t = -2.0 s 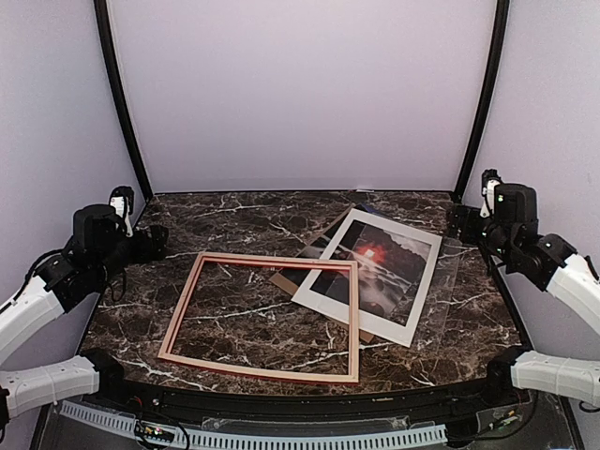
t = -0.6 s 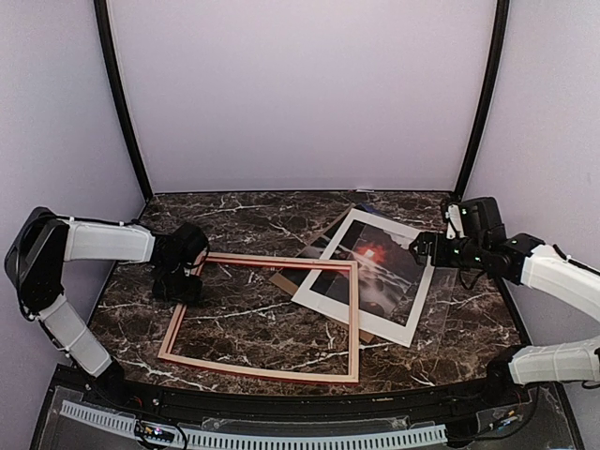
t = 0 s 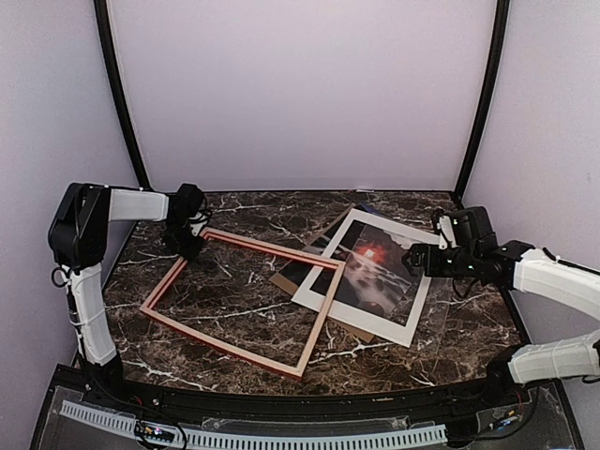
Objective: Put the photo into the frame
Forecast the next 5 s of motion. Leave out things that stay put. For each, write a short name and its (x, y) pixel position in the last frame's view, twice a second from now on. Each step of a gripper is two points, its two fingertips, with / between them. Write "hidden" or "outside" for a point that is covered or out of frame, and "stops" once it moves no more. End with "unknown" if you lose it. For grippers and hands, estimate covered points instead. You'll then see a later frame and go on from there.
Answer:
wooden picture frame: (247, 292) (241, 272) (241, 272) (231, 275) (222, 273) (209, 265) (203, 262) stops
white mat border: (373, 271) (373, 271) (373, 271) (372, 272) (365, 277) (360, 281) stops
robot's left gripper: (183, 253)/(192, 258) (184, 195)/(209, 206) (158, 280)/(189, 273) (168, 307)/(193, 296) (164, 279)/(182, 275) (150, 252)/(167, 249) (145, 248)/(169, 245) (211, 240)/(238, 241) (301, 267)/(326, 270) (321, 278)/(345, 278) (327, 282)/(347, 280)
robot's right gripper: (403, 260)/(434, 261) (362, 273)/(393, 267) (313, 268)/(341, 259) (301, 293)/(324, 282) (283, 327)/(306, 313) (271, 327)/(295, 309) (355, 276)/(387, 269) (420, 280)/(452, 284) (431, 287)/(458, 298) (430, 280)/(451, 293) (432, 273)/(443, 284)

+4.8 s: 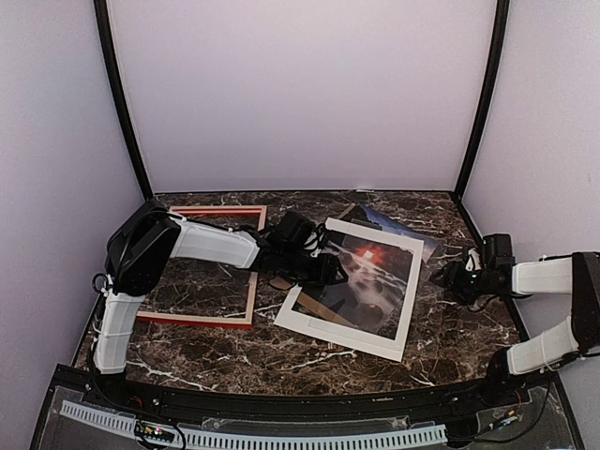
wooden picture frame: (203, 262) (203, 262) (203, 262) (203, 262) (203, 262) (219, 269) (240, 279) (260, 282) stops
white mat border: (356, 283) (356, 283) (355, 283) (355, 283) (355, 283) (366, 284) (379, 286) (387, 281) stops
clear acrylic sheet: (381, 283) (382, 278) (386, 271) (393, 258) (398, 250) (399, 250) (399, 252) (405, 244) (387, 229) (289, 231) (247, 257)
sunset photo: (364, 262) (364, 262) (364, 262) (364, 262) (364, 262) (373, 264) (384, 265) (397, 264) stops
brown backing board: (355, 268) (355, 268) (355, 268) (355, 268) (355, 268) (365, 269) (377, 271) (390, 269) stops
robot's left gripper: (326, 282)/(347, 281) (326, 282)/(346, 280) (326, 282)/(346, 281) (272, 242)/(300, 242) (239, 271)/(268, 272) (258, 282)/(284, 284) (291, 305)/(319, 306) (318, 299)/(345, 295) (284, 261)/(317, 260) (178, 234)/(210, 224) (147, 221)/(181, 212)
robot's right gripper: (431, 278)/(443, 290) (431, 264)/(438, 273) (429, 269)/(429, 270) (435, 248)/(435, 248) (438, 232)/(438, 233) (438, 234)/(438, 234) (437, 237)/(437, 238) (441, 228)/(441, 228) (426, 207)/(426, 207) (317, 204)/(317, 204) (278, 247)/(278, 247)

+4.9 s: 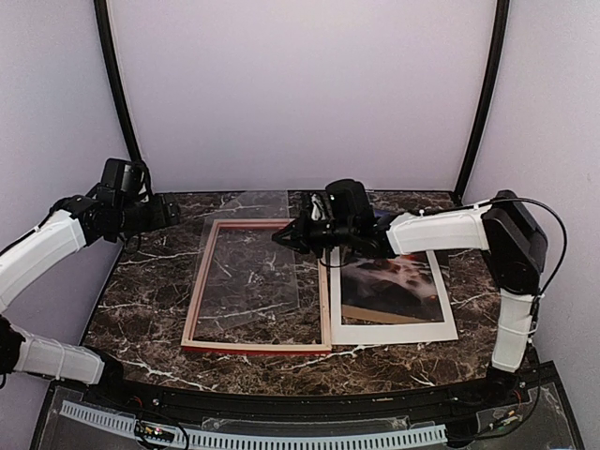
clear acrylic sheet: (247, 255) (253, 275) (255, 278) stops
robot's left gripper: (146, 220)/(180, 211) (160, 239)/(192, 232) (166, 243)/(197, 236) (168, 244)/(199, 236) (169, 244)/(200, 237) (170, 246)/(201, 239) (170, 246)/(201, 239) (171, 247)/(201, 240) (171, 248)/(202, 241) (175, 262)/(205, 256) (176, 265)/(206, 258)
robot's right gripper: (274, 239)/(274, 239) (288, 265)/(288, 265) (294, 267)/(294, 267) (297, 270)/(297, 270) stops

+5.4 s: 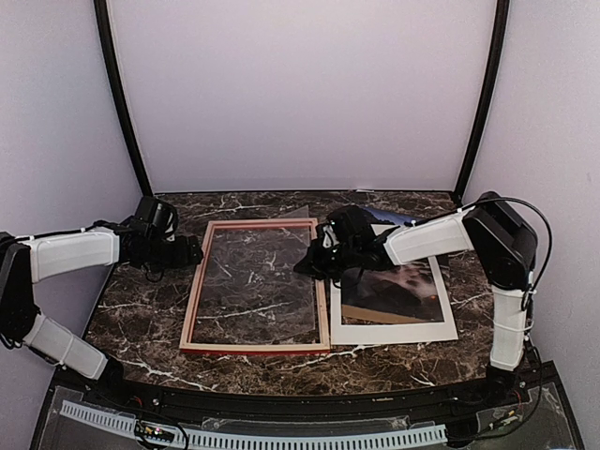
clear acrylic sheet: (256, 280) (255, 281) (254, 281) (249, 263) (236, 252) (241, 264) (249, 277) (252, 282) stops
robot's left gripper: (172, 261)/(202, 255) (167, 258)/(198, 251) (163, 250)/(195, 244) (158, 239)/(191, 234) (132, 224)/(166, 215) (132, 221)/(165, 214) (141, 229)/(172, 221) stops
robot's right gripper: (295, 271)/(296, 271) (294, 272)/(295, 272) (293, 269)/(293, 270) (280, 231)/(280, 231) (256, 211)/(256, 211) (277, 260)/(277, 260) (285, 264)/(285, 264) (291, 272)/(291, 273) stops

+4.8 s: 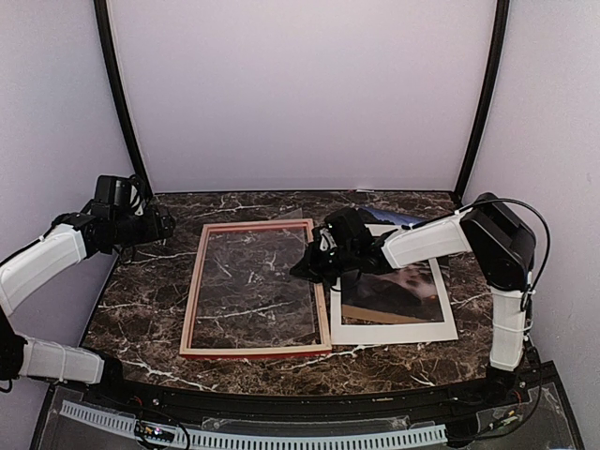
robot's left gripper: (143, 231)/(174, 223) (144, 231)/(175, 223) (144, 232)/(175, 224) (144, 232)/(175, 224) (144, 232)/(175, 224) (145, 232)/(175, 224) (148, 236)/(178, 227) (154, 241)/(185, 233) (162, 243)/(193, 235) (185, 250)/(216, 244) (219, 269)/(249, 265)
robot's right gripper: (292, 272)/(293, 272) (292, 270)/(292, 270) (292, 271)/(293, 271) (295, 275)/(295, 275) (295, 275)/(295, 275) (294, 274)/(294, 274) (293, 271)/(293, 272) (290, 269)/(291, 269) (287, 266)/(292, 269) (289, 270)/(299, 276) (292, 272)/(307, 278)

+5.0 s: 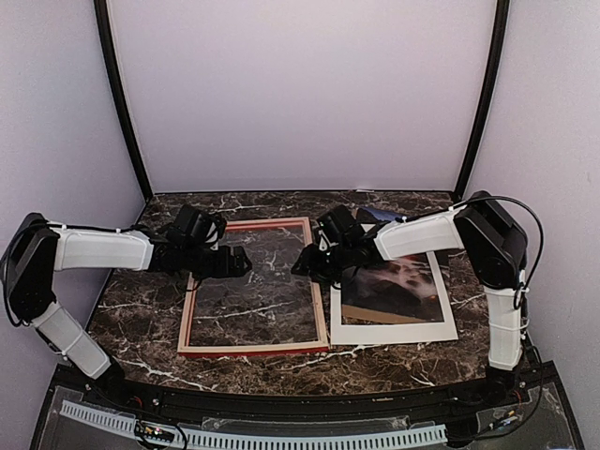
robot's left gripper: (222, 270)/(252, 266) (246, 277)/(277, 277) (243, 277)/(274, 277) (212, 259)/(246, 266) (181, 264)/(214, 266) (180, 278)/(204, 279) (185, 268)/(197, 268) (177, 252)/(201, 253) (214, 226)/(242, 222) (297, 269)/(324, 273) (320, 285)/(348, 290)
robot's right gripper: (292, 272)/(307, 278) (298, 266)/(317, 272) (309, 267)/(328, 270) (311, 281)/(331, 282) (298, 292)/(317, 292) (298, 292)/(317, 291) (330, 278)/(354, 277) (406, 266)/(436, 271) (429, 280)/(454, 287) (430, 286)/(451, 291) (428, 287)/(448, 292)

